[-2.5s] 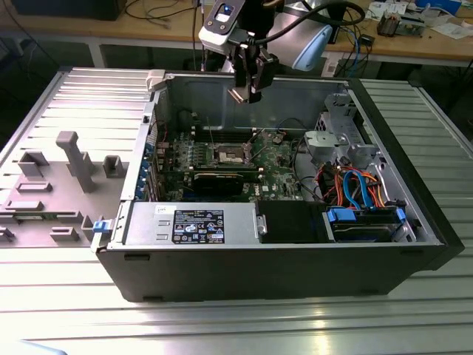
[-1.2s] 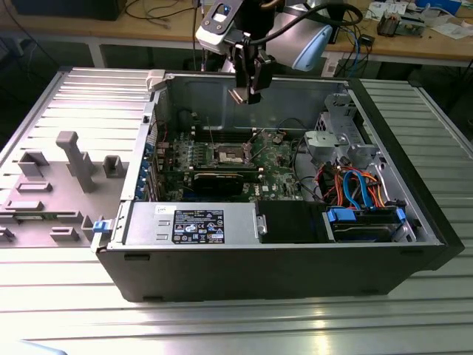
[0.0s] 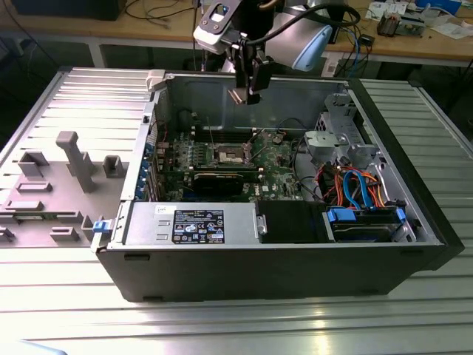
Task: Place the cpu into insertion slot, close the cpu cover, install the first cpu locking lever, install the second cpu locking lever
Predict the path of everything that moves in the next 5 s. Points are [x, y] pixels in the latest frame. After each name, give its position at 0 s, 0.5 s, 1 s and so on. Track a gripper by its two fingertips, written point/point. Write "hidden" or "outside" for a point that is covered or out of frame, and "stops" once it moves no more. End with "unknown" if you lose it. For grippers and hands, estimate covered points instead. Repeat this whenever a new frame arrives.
gripper: [251, 104]/[242, 90] [250, 105]/[243, 91] [250, 105]/[243, 91] [249, 105]/[243, 91] [246, 108]/[241, 93] [243, 108]/[239, 94] [243, 108]/[239, 93] [243, 108]/[239, 93] [243, 108]/[239, 94] [243, 109]/[240, 94] [241, 112]/[240, 97]

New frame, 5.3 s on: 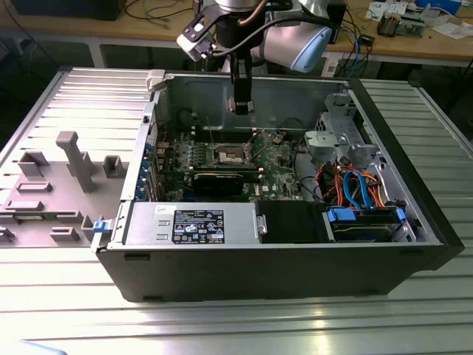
silver CPU chip: [240, 105] [239, 109] [238, 110] [238, 110] [238, 111] [239, 111] [238, 114] [237, 117] stops
gripper: [241, 114]/[240, 99] [239, 119]/[238, 104] [239, 119]/[238, 105] [239, 119]/[238, 105] [239, 119]/[238, 105] [240, 120]/[239, 105] [240, 122]/[239, 108] [237, 125]/[236, 111] stops

